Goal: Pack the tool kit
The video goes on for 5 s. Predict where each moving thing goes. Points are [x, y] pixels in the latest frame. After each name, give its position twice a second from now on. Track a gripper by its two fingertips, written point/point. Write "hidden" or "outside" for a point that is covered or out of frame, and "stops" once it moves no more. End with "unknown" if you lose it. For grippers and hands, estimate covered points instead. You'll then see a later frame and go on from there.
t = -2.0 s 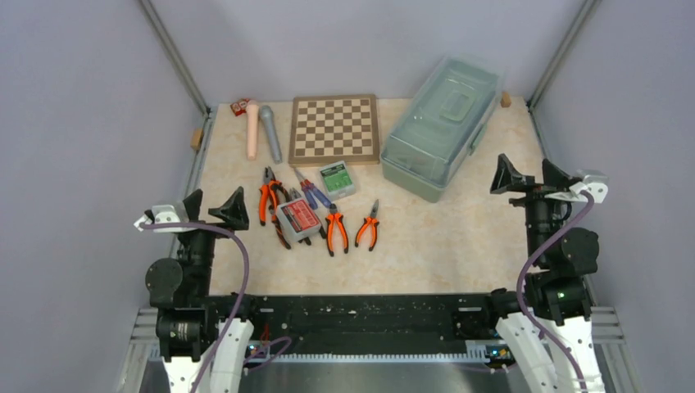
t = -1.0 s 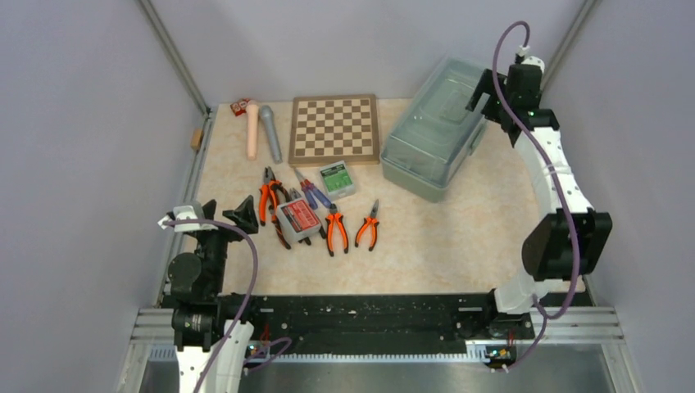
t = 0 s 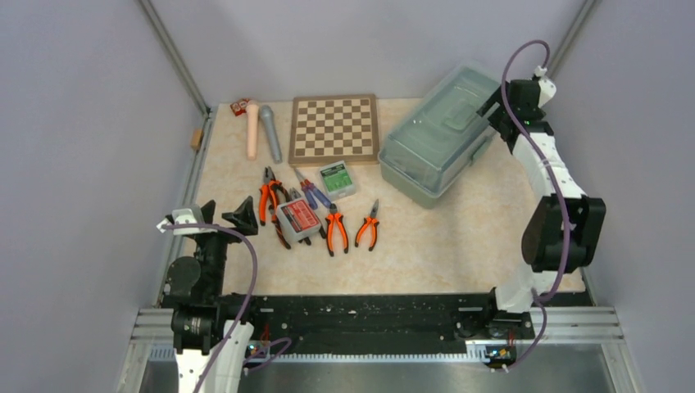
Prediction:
green toolbox with clear lid: [443, 134] [435, 160] [440, 172] [440, 173] [437, 180] [431, 194] [429, 200] [432, 199] [435, 204] [441, 205] [442, 191]
robot's left gripper: [214, 200]/[249, 196] [215, 201]/[249, 196] [234, 190]/[264, 187] [319, 146]/[340, 141] [361, 147]/[383, 138] [383, 118]/[405, 112] [370, 126]/[396, 124] [337, 181]/[360, 172] [359, 182]/[381, 173] [388, 172]/[412, 166] [394, 149]/[416, 143]
robot's right gripper: [486, 112]/[508, 129] [476, 148]/[500, 167] [486, 138]/[521, 151] [493, 131]/[521, 145] [495, 152]/[519, 167] [484, 196]/[509, 209] [485, 182]/[516, 193] [437, 139]/[457, 138] [431, 155]/[442, 152] [462, 173]/[475, 174] [464, 155]/[475, 158]

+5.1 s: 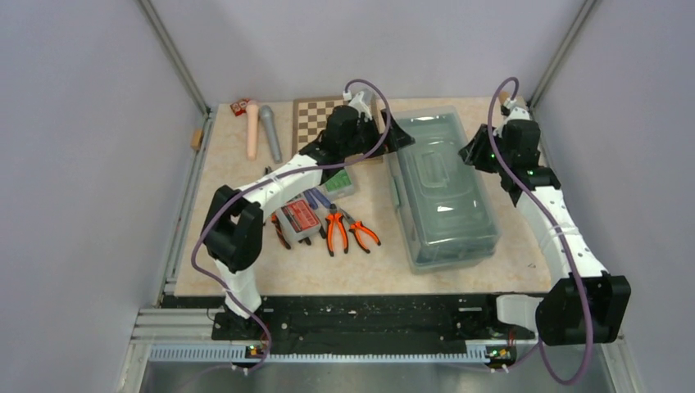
robot's left gripper: [392, 146]/[413, 140] [367, 165]/[384, 155] [379, 194]/[391, 181] [384, 196]/[390, 184] [386, 195]/[390, 184] [387, 198]/[390, 186] [389, 195]/[390, 184] [387, 195]/[390, 185] [377, 193]/[386, 186] [360, 193]/[377, 183] [351, 198]/[371, 189]
robot's right gripper: [462, 152]/[473, 155] [460, 150]/[470, 154] [456, 153]/[469, 158] [454, 154]/[467, 158] [452, 158]/[466, 162] [451, 159]/[466, 162] [452, 158]/[466, 161] [453, 158]/[466, 160] [450, 157]/[463, 159] [449, 157]/[463, 159] [443, 166]/[468, 166]

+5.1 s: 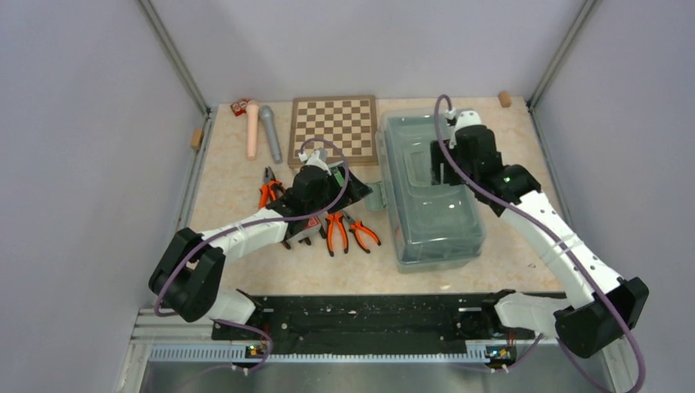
green toolbox with clear lid: [430, 189] [430, 189] [433, 186] [435, 185] [436, 184] [437, 183] [438, 182] [439, 181] [443, 179] [448, 177] [453, 174]
robot's left gripper: [351, 199]/[371, 190] [346, 193]/[368, 185] [343, 194]/[365, 187] [341, 193]/[363, 185] [341, 192]/[362, 184] [341, 192]/[363, 185] [343, 196]/[365, 188] [348, 191]/[370, 184] [355, 171]/[379, 165] [357, 172]/[382, 167] [351, 176]/[374, 170]
robot's right gripper: [434, 169]/[459, 165] [411, 182]/[434, 168] [421, 170]/[436, 158] [438, 156]/[449, 150] [434, 145]/[453, 136] [427, 153]/[442, 146] [435, 152]/[436, 152] [443, 149]/[444, 149] [461, 141]/[462, 141] [482, 137]/[482, 137] [500, 137]/[500, 137]

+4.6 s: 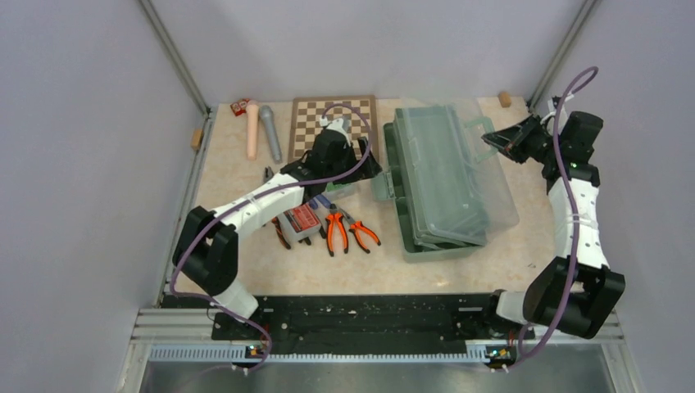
green toolbox with clear lid: [448, 177] [455, 173] [453, 173] [453, 173] [460, 170] [467, 169] [473, 173] [477, 177] [466, 177] [480, 167] [482, 166]
robot's left gripper: [355, 174]/[379, 168] [360, 182]/[383, 177] [386, 210]/[404, 208] [400, 211]/[403, 210] [400, 207]/[400, 207] [393, 206]/[393, 206] [392, 206]/[392, 206] [392, 205]/[392, 205] [379, 208]/[379, 208] [394, 200]/[395, 199] [380, 193]/[396, 181]
robot's right gripper: [486, 136]/[487, 137] [499, 136]/[500, 137] [496, 136]/[496, 137] [492, 136]/[492, 136] [517, 130]/[520, 132] [551, 143]/[573, 160] [594, 121]/[624, 145] [499, 125]/[531, 134] [485, 137]/[515, 145] [446, 140]/[473, 143] [413, 156]/[440, 152]

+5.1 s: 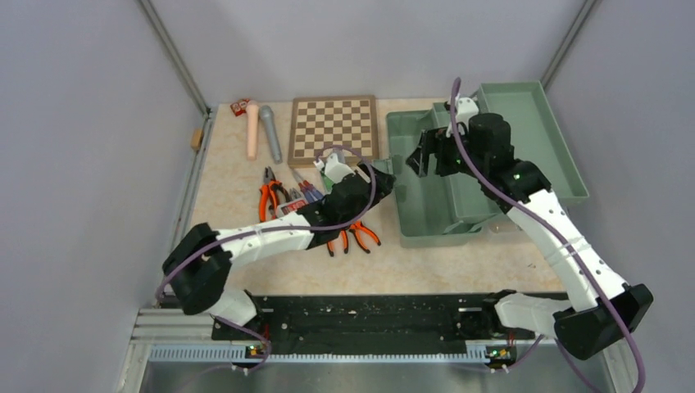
small clear box with green label: [337, 180] [337, 180] [337, 180] [337, 180] hidden hidden hidden hidden hidden [458, 129] [458, 131]
robot's left gripper: [375, 188]/[392, 175] [264, 182]/[289, 165] [229, 217]/[261, 203] [211, 215]/[244, 201] stops
robot's right gripper: [408, 159]/[434, 154] [374, 193]/[398, 179] [350, 214]/[373, 201] [332, 190]/[359, 179] [322, 187]/[349, 177] [327, 189]/[350, 179] [326, 163]/[352, 150] [415, 120]/[445, 112] [449, 122]/[480, 116] [446, 130]/[475, 124] [444, 131]/[475, 126]

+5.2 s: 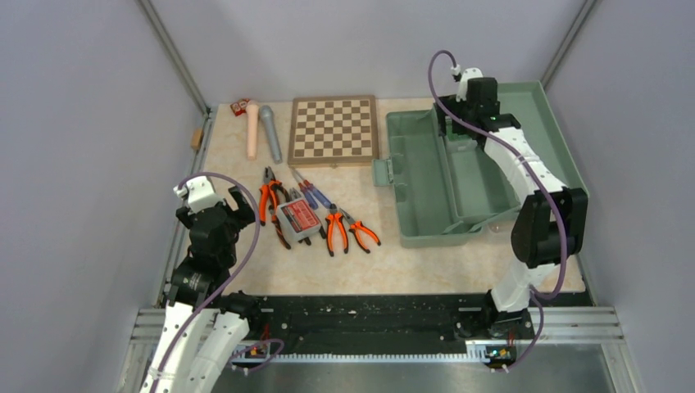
small clear box with red label: [299, 219] [299, 219] [299, 219] [299, 219] [299, 219] [300, 220] [303, 221] [355, 196] [423, 163] [460, 173] [468, 182]
robot's right gripper: [442, 125]/[473, 120] [401, 122]/[432, 113] [323, 184]/[348, 172] [292, 214]/[317, 203] [283, 214]/[309, 203] [282, 221]/[307, 209] [285, 225]/[308, 211] [299, 199]/[323, 182] [405, 153]/[436, 142] [455, 170]/[488, 164] [456, 174]/[488, 168]

